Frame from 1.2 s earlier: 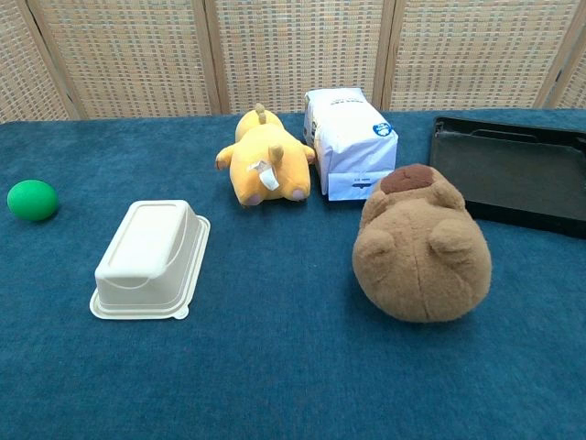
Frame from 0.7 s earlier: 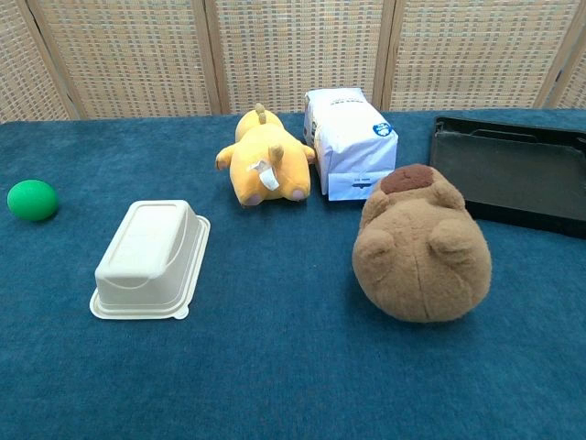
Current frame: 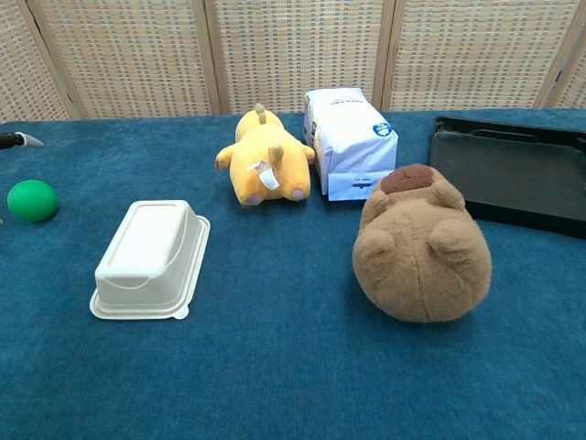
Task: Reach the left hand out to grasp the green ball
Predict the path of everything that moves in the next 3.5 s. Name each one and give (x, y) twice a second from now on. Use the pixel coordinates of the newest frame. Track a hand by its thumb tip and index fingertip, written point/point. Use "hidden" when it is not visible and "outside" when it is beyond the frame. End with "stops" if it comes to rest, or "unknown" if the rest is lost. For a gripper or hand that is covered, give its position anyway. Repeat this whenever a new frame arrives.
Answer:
green ball: (33, 200) (33, 200) (39, 184) (120, 160) (154, 172) (165, 178) (174, 180) (178, 180)
robot hand: (1, 222)/(42, 145) (32, 221)/(66, 163) (40, 203)/(58, 168) (119, 177)/(139, 147) (151, 189)/(173, 159) (154, 193)/(183, 155) (154, 194)/(190, 145) (108, 138)/(145, 71)

